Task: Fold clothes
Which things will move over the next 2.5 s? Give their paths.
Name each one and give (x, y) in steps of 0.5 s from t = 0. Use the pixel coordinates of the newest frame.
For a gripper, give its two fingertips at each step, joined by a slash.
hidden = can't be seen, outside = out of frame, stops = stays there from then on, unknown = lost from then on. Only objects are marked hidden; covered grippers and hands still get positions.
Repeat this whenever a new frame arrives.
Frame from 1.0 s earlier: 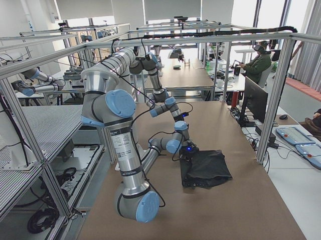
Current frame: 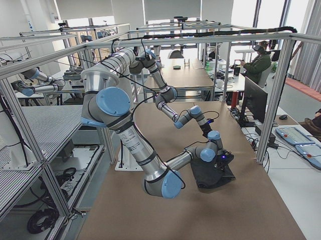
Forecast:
left gripper: (211, 142)/(213, 141) (217, 142)/(221, 140) (222, 141)/(229, 139) (222, 140)/(229, 139) (221, 136)/(228, 136) (220, 118)/(225, 119)
right gripper: (221, 170)/(223, 170) (225, 171)/(228, 172) (229, 173)/(233, 174) (234, 181)/(238, 183) (240, 193)/(245, 195) (255, 216)/(259, 217)

